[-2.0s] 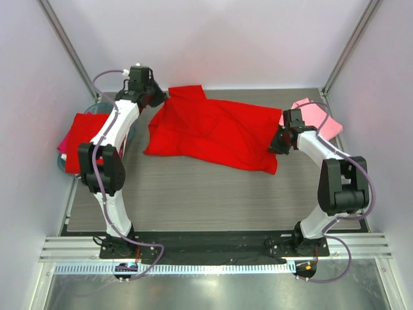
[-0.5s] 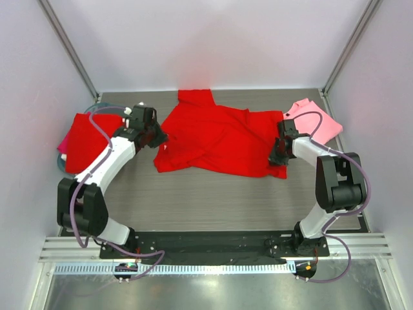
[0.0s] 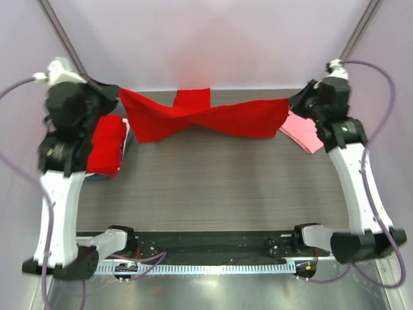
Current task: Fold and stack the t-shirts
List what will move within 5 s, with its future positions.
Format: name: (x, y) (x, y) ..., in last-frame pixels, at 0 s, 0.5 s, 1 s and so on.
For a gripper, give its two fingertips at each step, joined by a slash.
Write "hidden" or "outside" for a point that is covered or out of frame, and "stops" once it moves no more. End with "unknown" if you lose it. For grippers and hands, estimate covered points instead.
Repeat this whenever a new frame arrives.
red t-shirt: (201, 118) (149, 134) (198, 169) (197, 102) (187, 81) (199, 111) (201, 126) (204, 133) (205, 138) stops
robot's left gripper: (117, 85)/(117, 85) outside (98, 24)/(98, 24) outside (129, 40)/(129, 40) (132, 101)/(132, 101) (141, 151)/(141, 151) (141, 164)/(141, 164) (140, 177)/(140, 177) (136, 181)/(136, 181) (135, 159)/(135, 159)
robot's right gripper: (290, 100)/(290, 100) (357, 91)/(357, 91) (321, 80)/(321, 80) (288, 59)/(288, 59) (272, 72)/(272, 72) (267, 142)/(267, 142) (272, 159)/(272, 159) (279, 168)/(279, 168) (278, 178)/(278, 178) (277, 184)/(277, 184) (271, 167)/(271, 167)

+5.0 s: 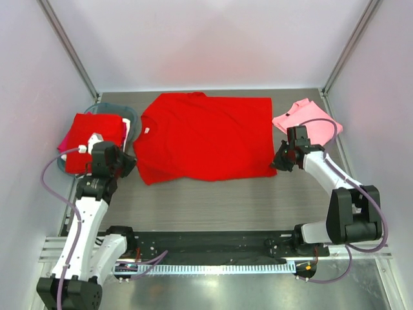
red t-shirt: (205, 138) (206, 132) (206, 131) (206, 129) stops
robot's left gripper: (135, 158)/(135, 158) (137, 130)/(137, 130) (140, 119)/(140, 119) (142, 113)/(142, 113) (144, 110)/(144, 110) (148, 105)/(148, 105) (147, 106)/(147, 106) (145, 110)/(145, 110) (142, 107)/(142, 107) (143, 102)/(156, 89) (142, 129)/(154, 116)
robot's right gripper: (271, 166)/(271, 166) (270, 155)/(270, 155) (271, 150)/(271, 150) (274, 146)/(274, 146) (273, 145)/(273, 145) (273, 143)/(273, 143) (272, 142)/(272, 142) (271, 140)/(271, 140) (271, 138)/(271, 138) (267, 135)/(276, 142) (272, 153)/(278, 159)

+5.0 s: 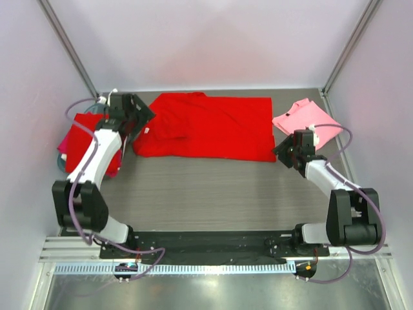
red t-shirt: (206, 127) (206, 127) (207, 127) (216, 132) (219, 134) (219, 134) (218, 134) (218, 134) (217, 136) (219, 136) (222, 134)
robot's left gripper: (142, 127)/(154, 114) (137, 145)/(148, 132) (122, 154)/(132, 140) (141, 165)/(150, 153) (152, 162)/(158, 153) (153, 165)/(159, 157) (152, 165)/(157, 158) (151, 160)/(151, 159) (148, 156)/(148, 156) (144, 163)/(144, 163) (146, 134)/(146, 134)
robot's right gripper: (272, 151)/(279, 157) (272, 159)/(276, 167) (274, 160)/(274, 160) (290, 165)/(290, 165) (286, 170)/(286, 170) (286, 170)/(286, 170) (286, 170)/(286, 170) (286, 170)/(286, 170) (287, 170)/(287, 170) (289, 173)/(289, 173) (289, 174)/(289, 174)

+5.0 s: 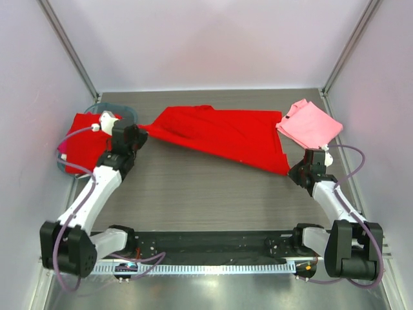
red t-shirt: (223, 134) (217, 143) (212, 149) (213, 144) (209, 154) (209, 154) (207, 151) (205, 146) (204, 142) (206, 138) (198, 105)
robot's left gripper: (143, 131)/(143, 131) (139, 184)/(139, 184) (140, 182)/(140, 182) (134, 154)/(134, 154) (135, 190)/(135, 190) (136, 189)/(136, 189) (116, 112)/(116, 112) (112, 123)/(112, 123) (83, 102)/(83, 102) (106, 65)/(106, 65) (107, 63)/(107, 63)
robot's right gripper: (289, 174)/(289, 174) (289, 175)/(289, 175) (288, 179)/(288, 179) (289, 178)/(289, 178) (289, 180)/(289, 180) (290, 178)/(290, 178) (301, 120)/(301, 120) (309, 117)/(309, 117) (349, 96)/(349, 96) (310, 73)/(310, 73) (300, 70)/(300, 70)

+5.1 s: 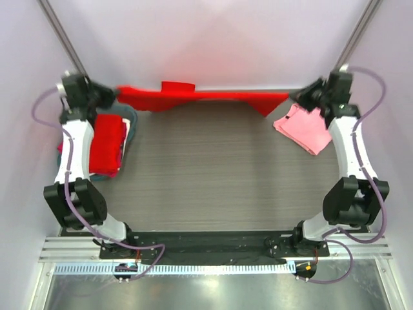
red t-shirt: (197, 98) (206, 145) (206, 152) (206, 160) (206, 164) stops
robot's left gripper: (118, 90)/(118, 90) (135, 158)/(135, 158) (132, 178)/(132, 178) (133, 194)/(133, 193) (123, 191)/(127, 177) (134, 150)/(144, 138) (149, 123)/(159, 111) (160, 113)/(169, 102) (163, 113)/(172, 103) (163, 109)/(172, 101) (168, 110)/(176, 102)
robot's right gripper: (291, 95)/(291, 95) (283, 154)/(283, 154) (287, 179)/(287, 179) (289, 193)/(289, 193) (293, 183)/(300, 194) (289, 160)/(294, 165) (276, 134)/(282, 138) (272, 130)/(280, 135) (270, 128)/(277, 131) (269, 124)/(273, 127) (269, 125)/(272, 127)

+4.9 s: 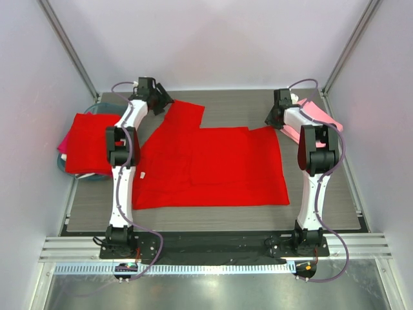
red t-shirt: (206, 164) (206, 164) (206, 164) (206, 164) (206, 166) (205, 169) (207, 175) (208, 178) stops
robot's left gripper: (166, 109)/(175, 102) (174, 110)/(181, 104) (177, 108)/(177, 108) (173, 108)/(173, 108) (166, 105)/(166, 105) (162, 118)/(162, 118) (156, 133)/(156, 133) (151, 152)/(151, 152) (149, 165)/(149, 165) (144, 176)/(155, 169) (153, 166)/(165, 157)
robot's right gripper: (268, 124)/(273, 127) (271, 127)/(271, 127) (270, 127)/(270, 127) (273, 132)/(273, 132) (276, 140)/(276, 140) (285, 143)/(285, 143) (286, 146)/(286, 146) (287, 154)/(287, 154) (287, 168)/(287, 168) (284, 162)/(291, 168) (235, 156)/(242, 159)

